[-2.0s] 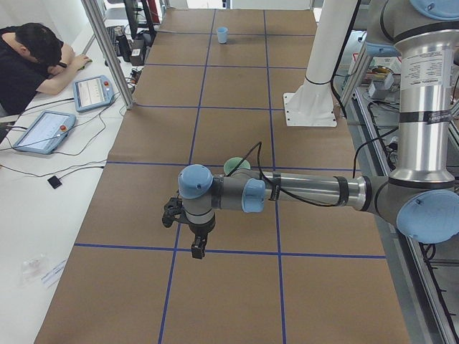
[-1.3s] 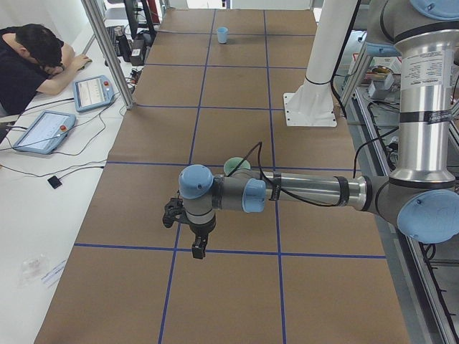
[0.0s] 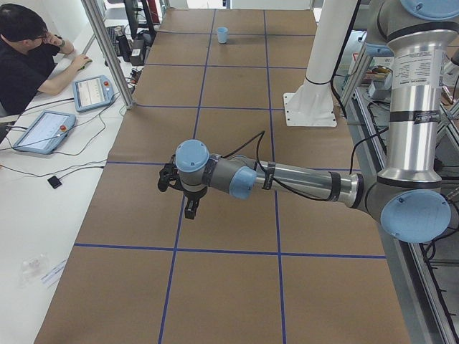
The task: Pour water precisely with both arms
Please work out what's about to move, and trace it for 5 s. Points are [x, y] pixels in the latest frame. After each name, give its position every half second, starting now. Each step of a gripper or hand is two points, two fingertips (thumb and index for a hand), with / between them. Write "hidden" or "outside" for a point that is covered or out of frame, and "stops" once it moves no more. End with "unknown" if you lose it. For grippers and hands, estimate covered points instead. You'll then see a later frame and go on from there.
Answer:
light green bowl: [237, 169] [237, 169] [237, 169] [237, 169] [237, 169] [237, 169] [234, 155] [229, 120] [223, 91] [218, 88] [216, 95]
hand on the left: [44, 39]/[43, 33] [44, 37]/[43, 31] [44, 35]/[43, 30] [44, 36]/[43, 31] [44, 37]/[43, 32] [44, 37]/[42, 32] [44, 37]/[42, 32] [44, 38]/[42, 33] [43, 37]/[41, 32] [40, 34]/[39, 29] [44, 46]/[41, 45]
robot's left gripper: [194, 213]/[201, 190] [214, 198]/[216, 178] [233, 182]/[233, 163] [236, 183]/[235, 165] [237, 186]/[237, 169] [239, 188]/[238, 172] [240, 178]/[240, 177] [238, 145]/[238, 144] [228, 97]/[228, 96] [224, 93]/[224, 93] [220, 105]/[220, 105]

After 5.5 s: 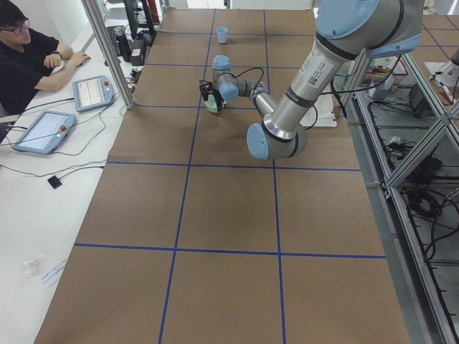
hand on the left: [49, 60]/[45, 65] [43, 52]/[40, 54] [37, 44]/[34, 43] [31, 36]/[28, 32] stops
robot's left gripper: [220, 112]/[219, 110] [219, 109]/[215, 98] [214, 99]/[208, 85] [216, 105]/[210, 92] [217, 110]/[211, 96] stops
robot's right gripper: [226, 6]/[226, 1] [222, 3]/outside outside [233, 7]/[235, 2] [233, 20]/[236, 15] [234, 30]/[237, 24] [234, 35]/[236, 27] [230, 37]/[233, 29] [227, 40]/[230, 31] stops

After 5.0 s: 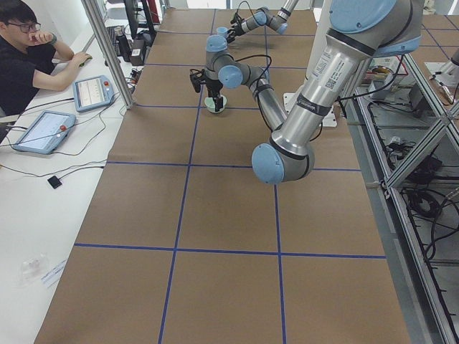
light blue cup: [222, 35] [222, 35] [221, 34] [220, 33] [219, 32] [211, 28] [201, 22] [195, 22] [201, 32] [207, 43] hidden
hand on the left: [33, 37]/[30, 33] [34, 37]/[31, 33] [34, 38]/[31, 33] [34, 38]/[31, 34] [34, 39]/[32, 34] [39, 44]/[37, 43] [46, 51]/[43, 54] [50, 56]/[48, 62] [48, 57]/[46, 63] [47, 58]/[44, 65] [50, 54]/[47, 58]
hand on the right: [85, 54]/[92, 57] [85, 54]/[92, 57] [85, 54]/[92, 57] [85, 54]/[92, 57] [85, 54]/[92, 57] [77, 51]/[80, 52] [67, 47]/[66, 46] [59, 44]/[55, 43] [57, 44]/[52, 44] stops
robot's left gripper: [217, 112]/[211, 98] [217, 111]/[211, 98] [217, 110]/[211, 97] [217, 110]/[211, 97] [217, 110]/[211, 97] [217, 110]/[211, 97] [216, 110]/[210, 97] [213, 110]/[209, 96] [208, 120]/[206, 105] [207, 122]/[205, 107] [206, 124]/[204, 110]
robot's right gripper: [224, 41]/[227, 33] [223, 42]/[226, 33] [222, 40]/[225, 31] [222, 39]/[225, 31] [219, 38]/[221, 32] [212, 29]/[213, 23] [202, 26]/[200, 20] [197, 29]/[193, 24] [205, 48]/[199, 45] [207, 59]/[201, 54] [216, 71]/[209, 64]

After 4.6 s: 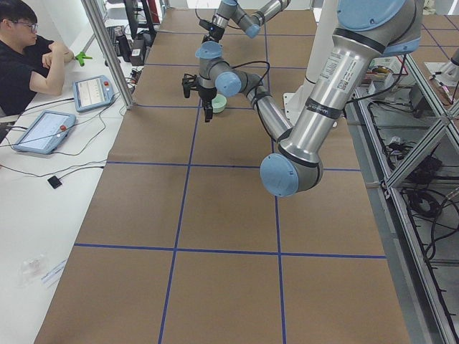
light blue cup: [209, 45] hidden hidden hidden hidden hidden hidden [219, 85] [218, 83] [217, 82] [212, 68]
hand on the left: [47, 59]/[44, 65] [51, 53]/[48, 55] [56, 47]/[52, 46] [56, 47]/[52, 46] [56, 48]/[51, 47] [55, 48]/[51, 48] [56, 49]/[52, 48] [55, 50]/[51, 51] [50, 54]/[48, 58] [46, 57]/[44, 64] [43, 56]/[41, 63]
hand on the right: [54, 45]/[49, 46] [55, 46]/[50, 46] [56, 46]/[51, 46] [56, 46]/[51, 46] [56, 46]/[51, 47] [56, 47]/[51, 47] [56, 47]/[52, 48] [59, 46]/[56, 48] [65, 44]/[67, 47] [72, 43]/[78, 46] [81, 47]/[89, 51]
robot's left gripper: [207, 122]/[205, 108] [206, 124]/[204, 110] [204, 127]/[202, 113] [201, 133]/[200, 118] [199, 140]/[200, 126] [198, 142]/[199, 128] stops
robot's right gripper: [209, 61]/[203, 56] [218, 73]/[210, 66] [225, 79]/[217, 73] [225, 83]/[217, 78] [225, 88]/[217, 83] [225, 90]/[217, 85] [228, 90]/[220, 85] [230, 87]/[222, 82] [230, 86]/[222, 82] [228, 87]/[219, 82] [222, 77]/[213, 72]

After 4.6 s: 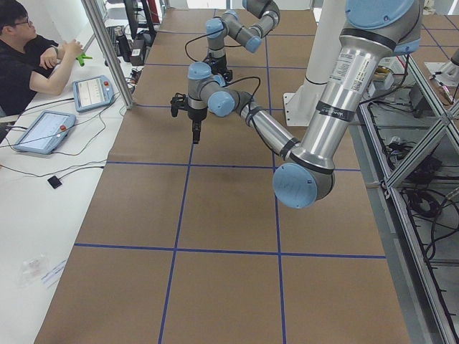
light blue cup: [217, 82] [211, 64] [204, 47] [201, 33] [213, 32] [223, 36] [232, 45] [240, 53] stops
hand on the left: [45, 58]/[43, 66] [43, 55]/[40, 63] [41, 52]/[38, 59] [38, 48]/[35, 55] [36, 40]/[33, 45] [35, 36]/[32, 41] stops
hand on the right: [73, 42]/[81, 46] [83, 48]/[91, 52] [93, 54]/[101, 58] [100, 59]/[108, 63] stops
robot's right gripper: [227, 85]/[218, 81] [219, 73]/[210, 68] [206, 52]/[200, 44] [201, 39]/[202, 31] [212, 33]/[216, 26] [223, 46]/[228, 40] [233, 53]/[236, 48] [238, 57]/[241, 52] [240, 57]/[243, 51] [240, 58]/[244, 50] [244, 60]/[247, 52]

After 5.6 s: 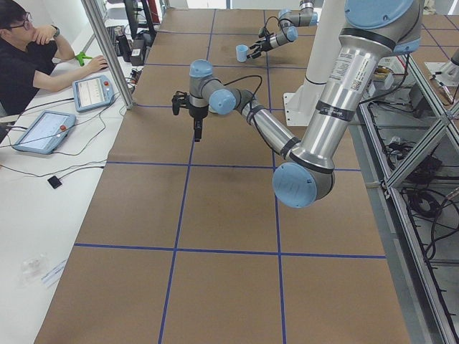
hand on the right: [100, 58]/[108, 62] [94, 58]/[102, 62] [89, 58]/[97, 63] stops
robot's left gripper: [197, 142]/[197, 127] [197, 141]/[197, 126] [197, 140]/[197, 125] [197, 137]/[197, 123] [197, 133]/[197, 119] [206, 111]/[205, 96] [214, 100]/[211, 87] [217, 112]/[215, 100] [220, 118]/[217, 106] [219, 115]/[218, 112] [216, 111]/[215, 110]
robot's right gripper: [247, 56]/[250, 48] [251, 51]/[254, 42] [255, 37]/[259, 26] [250, 31]/[254, 19] [236, 31]/[239, 18] [216, 27]/[217, 14] [203, 12]/[202, 2] [202, 3]/outside [204, 0]/outside stops

